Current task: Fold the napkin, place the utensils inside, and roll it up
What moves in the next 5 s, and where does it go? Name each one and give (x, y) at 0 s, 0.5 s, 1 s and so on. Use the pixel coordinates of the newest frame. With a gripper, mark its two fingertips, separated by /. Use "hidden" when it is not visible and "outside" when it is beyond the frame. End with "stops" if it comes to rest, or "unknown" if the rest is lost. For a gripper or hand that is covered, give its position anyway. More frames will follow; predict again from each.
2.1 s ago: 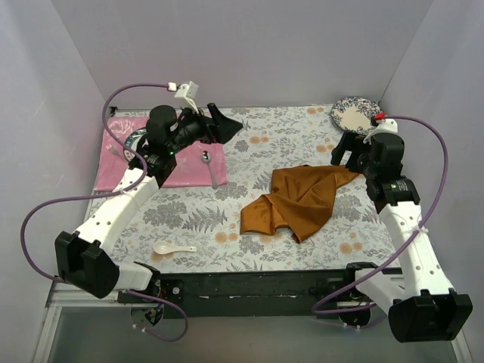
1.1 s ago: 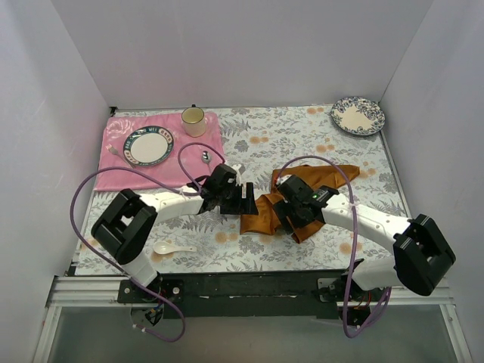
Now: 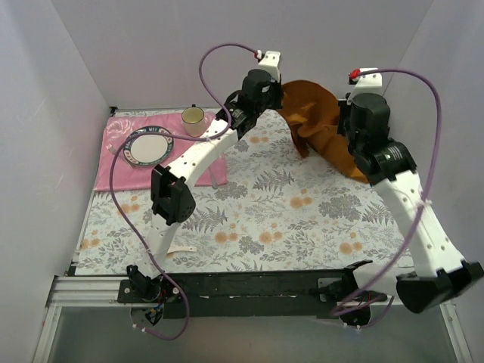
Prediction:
orange-brown cloth napkin: (324, 126) (312, 162) (307, 202) (307, 206) (291, 209) (289, 209) (289, 211) (290, 215) stops
robot's left gripper: (281, 93)/(283, 93) (236, 141)/(253, 145) (237, 165)/(254, 167) (237, 201)/(240, 201) (219, 217)/(229, 216) (246, 200)/(258, 198) (246, 199)/(259, 198) (244, 198)/(259, 196) (244, 198)/(259, 197) (237, 202)/(255, 199) (235, 202)/(253, 199)
robot's right gripper: (348, 113)/(348, 113) (318, 205)/(318, 205) (300, 209)/(321, 206) (304, 200)/(322, 199) (301, 168)/(322, 167) (278, 143)/(295, 140) (280, 149)/(282, 148) (271, 182)/(287, 176) (272, 197)/(286, 191) (266, 206)/(273, 202) (270, 201)/(271, 201)

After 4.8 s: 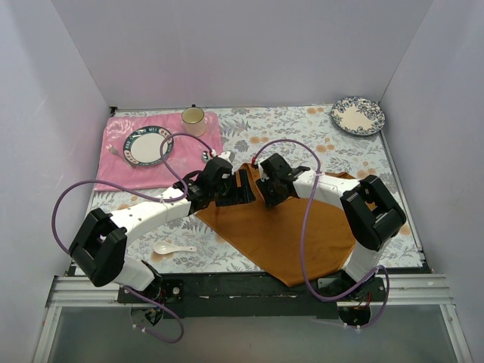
orange-brown cloth napkin: (290, 216) (290, 216) (290, 210) (291, 207) (294, 203) (297, 191) (298, 185) (298, 185) (298, 185) (298, 182) (298, 180)
robot's left gripper: (236, 200)/(254, 197) (235, 202)/(254, 199) (238, 210)/(257, 207) (252, 201)/(270, 198) (261, 191)/(279, 187) (264, 177)/(281, 172) (262, 178)/(281, 173) (301, 247)/(314, 260) (308, 248)/(318, 261) (311, 233)/(313, 235) (302, 228)/(319, 240)
robot's right gripper: (267, 204)/(271, 202) (272, 188)/(272, 188) (282, 132)/(300, 126) (332, 179)/(351, 181) (330, 192)/(347, 197) (332, 171)/(349, 175) (329, 174)/(349, 176) (340, 190)/(362, 197) (344, 186)/(367, 193) (342, 189)/(365, 195) (339, 191)/(362, 197)

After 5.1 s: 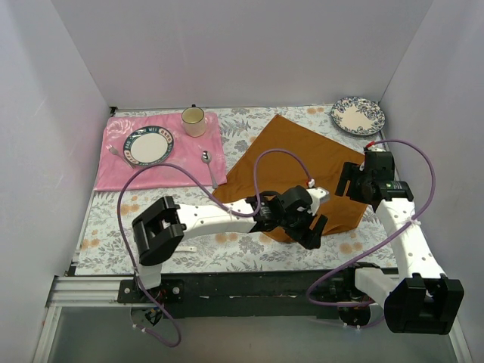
robot's left gripper: (304, 233)/(319, 244) (304, 232)/(314, 239) (303, 229)/(313, 236) (309, 232)/(311, 234) (308, 233)/(313, 236) (307, 233)/(311, 235) (315, 231)/(317, 232) (304, 227)/(312, 230) (301, 222)/(310, 223) (301, 226)/(311, 227) (303, 227)/(311, 228)
robot's right gripper: (339, 191)/(361, 197) (338, 191)/(360, 197) (343, 190)/(366, 197) (350, 187)/(371, 197) (350, 186)/(372, 197) (352, 186)/(373, 196) (354, 184)/(375, 194) stops

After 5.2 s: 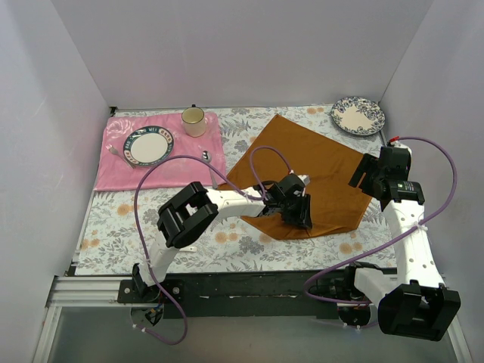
orange-brown cloth napkin: (298, 180) (298, 179) (298, 181) (299, 185) (300, 188) stops
robot's left gripper: (305, 226)/(312, 227) (309, 225)/(314, 225) (312, 231)/(314, 231) (312, 263)/(317, 264) (298, 216)/(308, 217) (269, 201)/(281, 202) (267, 207)/(279, 209) (253, 189)/(275, 189) (181, 156)/(206, 145) (167, 166)/(193, 155) (169, 169)/(195, 159)
robot's right gripper: (355, 181)/(377, 191) (355, 181)/(377, 191) (356, 179)/(378, 189) (360, 175)/(383, 185) (345, 189)/(364, 197) (339, 197)/(357, 205) (343, 202)/(361, 210) (320, 187)/(342, 188) (229, 194)/(241, 188) (204, 203)/(216, 197) (207, 205)/(218, 199)

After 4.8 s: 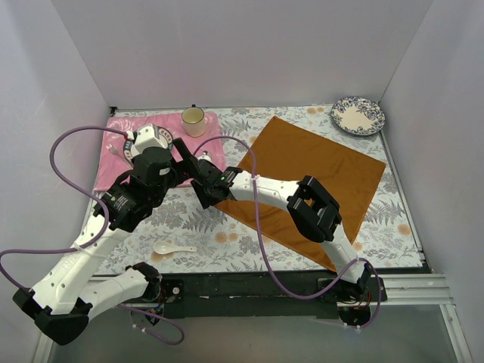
orange-brown cloth napkin: (301, 190) (301, 190) (302, 190) (308, 190) (321, 187) (327, 186) (331, 185) stops
robot's left gripper: (168, 168)/(195, 157) (170, 168)/(196, 158) (172, 167)/(198, 157) (178, 166)/(205, 157) (194, 167)/(220, 160) (208, 164)/(234, 160) (213, 162)/(238, 158) (215, 162)/(240, 158) (219, 166)/(244, 162) (223, 170)/(248, 165) (225, 170)/(250, 164)
robot's right gripper: (205, 204)/(216, 198) (209, 205)/(220, 200) (219, 199)/(219, 199) (239, 188)/(239, 188) (321, 166)/(321, 166) (347, 155)/(347, 155) (365, 159)/(365, 159) (371, 160)/(371, 160) (369, 159)/(369, 159) (366, 165)/(366, 165) (371, 165)/(371, 165)

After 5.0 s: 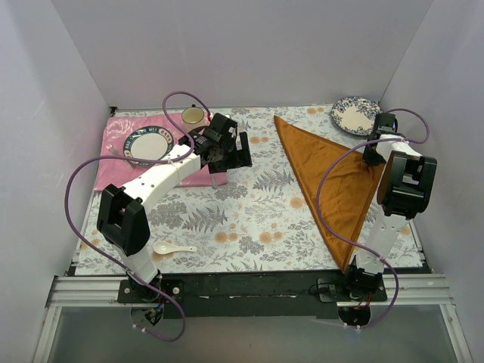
robot's left gripper: (225, 170)/(250, 164) (226, 170)/(250, 164) (226, 169)/(250, 164) (229, 169)/(253, 163) (270, 157)/(275, 156) (296, 137)/(297, 137) (285, 139)/(286, 139) (277, 135)/(279, 134) (257, 109)/(269, 102) (229, 137)/(242, 130) (231, 141)/(244, 134)
robot's right gripper: (371, 165)/(371, 165) (374, 165)/(374, 165) (377, 165)/(377, 165) (370, 161)/(386, 165) (349, 157)/(363, 160) (311, 185)/(315, 186) (312, 199)/(315, 200) (316, 203)/(323, 204) (290, 136)/(307, 135) (280, 134)/(291, 131) (280, 139)/(286, 137)

